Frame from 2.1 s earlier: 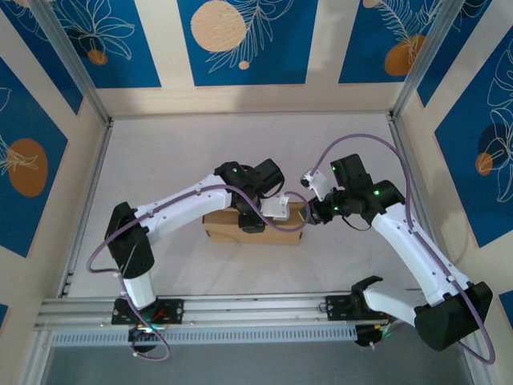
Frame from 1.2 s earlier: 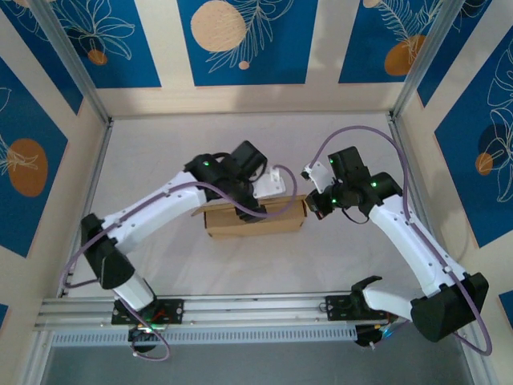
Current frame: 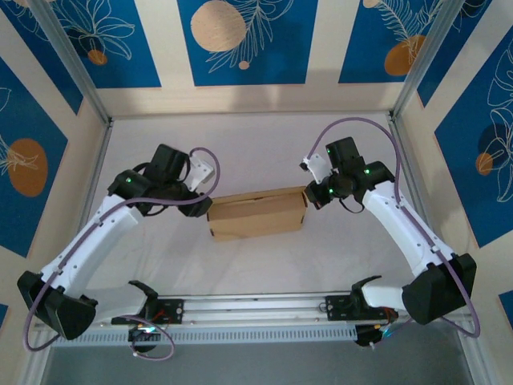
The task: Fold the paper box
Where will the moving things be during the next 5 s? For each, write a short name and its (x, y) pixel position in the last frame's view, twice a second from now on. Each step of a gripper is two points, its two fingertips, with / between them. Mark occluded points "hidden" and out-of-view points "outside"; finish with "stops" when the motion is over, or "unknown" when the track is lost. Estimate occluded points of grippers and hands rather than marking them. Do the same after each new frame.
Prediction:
brown cardboard box: (257, 213) (256, 210) (256, 210) (256, 205) (257, 201) (257, 201) (257, 203) stops
robot's left gripper: (193, 190)/(207, 202) (197, 194)/(208, 202) (199, 195)/(202, 198) (204, 193)/(204, 193) (208, 187)/(208, 187) (209, 186)/(209, 186) (207, 191)/(207, 191) (209, 188)/(209, 188) (209, 189)/(209, 189) (207, 191)/(207, 191) (206, 187)/(206, 187)

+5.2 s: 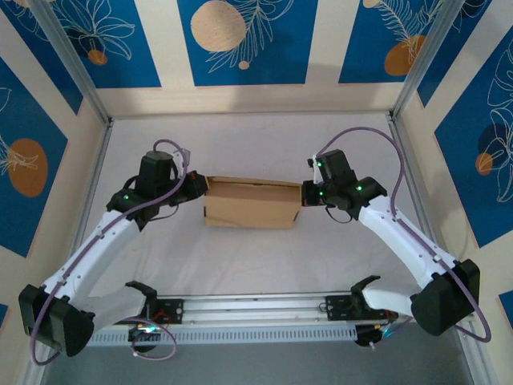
robot's left gripper: (206, 183)/(206, 183) (207, 186)/(207, 186) (207, 186)/(207, 186) (206, 186)/(206, 186) (202, 187)/(202, 187) (199, 189)/(199, 189) (199, 188)/(199, 188) (198, 187)/(198, 187) (199, 189)/(199, 189) (193, 196)/(201, 193) (192, 190)/(200, 186)

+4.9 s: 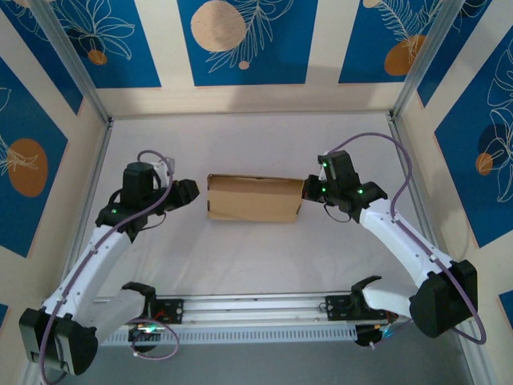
robot's left gripper: (191, 190)/(198, 187) (192, 180)/(201, 174) (197, 182)/(203, 176) (202, 193)/(207, 190) (204, 197)/(207, 194) (203, 196)/(207, 194) (203, 196)/(207, 194) (204, 196)/(207, 194) (204, 196)/(208, 194) (206, 195)/(210, 193) (195, 196)/(210, 190)
robot's right gripper: (306, 188)/(306, 188) (302, 191)/(303, 191) (300, 193)/(301, 193) (300, 192)/(301, 192) (300, 194)/(303, 195) (296, 202)/(312, 203) (304, 191)/(314, 197) (299, 193)/(306, 197) (299, 195)/(305, 199) (297, 188)/(310, 195) (294, 188)/(305, 193)

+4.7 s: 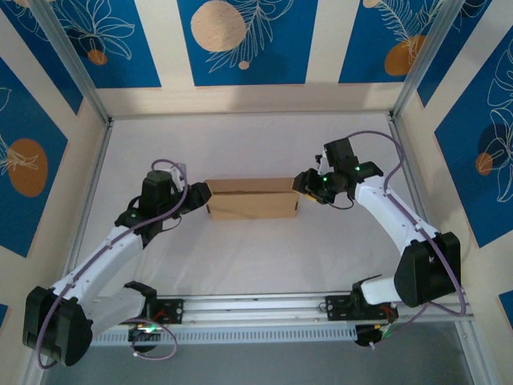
brown cardboard box: (252, 198) (251, 197) (251, 195) (250, 194) (251, 194) (250, 194) (249, 193) (248, 192) (248, 190) (253, 200) (258, 210)
robot's left gripper: (203, 194)/(211, 190) (196, 197)/(211, 191) (199, 194)/(209, 189) (194, 180)/(204, 173) (199, 186)/(206, 180) (199, 187)/(204, 184) (200, 185)/(204, 182) (200, 184)/(204, 181) (203, 180)/(206, 178) (209, 183)/(211, 182) (209, 215)/(215, 215)
robot's right gripper: (294, 189)/(306, 195) (294, 188)/(305, 192) (294, 188)/(304, 192) (293, 188)/(304, 192) (293, 188)/(303, 192) (292, 186)/(302, 190) (291, 185)/(301, 188) (292, 181)/(301, 185) (288, 180)/(295, 182) (294, 188)/(301, 189) (294, 221)/(307, 220)

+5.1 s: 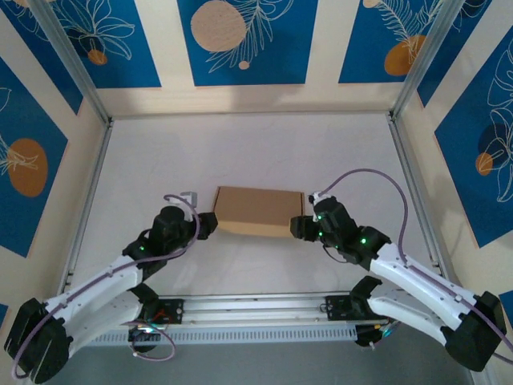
brown cardboard box: (259, 212) (258, 216) (258, 215) (260, 215) (261, 220) (262, 227) stops
robot's left gripper: (208, 215)/(216, 215) (204, 205)/(221, 204) (215, 211)/(226, 209) (218, 214)/(222, 212) (219, 225)/(226, 224) (216, 231)/(228, 229) (191, 178)/(220, 180) (150, 193)/(180, 195) (152, 184)/(179, 186) stops
robot's right gripper: (294, 221)/(308, 220) (302, 210)/(316, 215) (294, 213)/(303, 216) (293, 212)/(300, 213) (295, 214)/(304, 215) (295, 219)/(306, 221) (300, 174)/(329, 175) (327, 186)/(355, 186) (325, 187)/(350, 187) (323, 178)/(348, 176) (322, 178)/(348, 177)

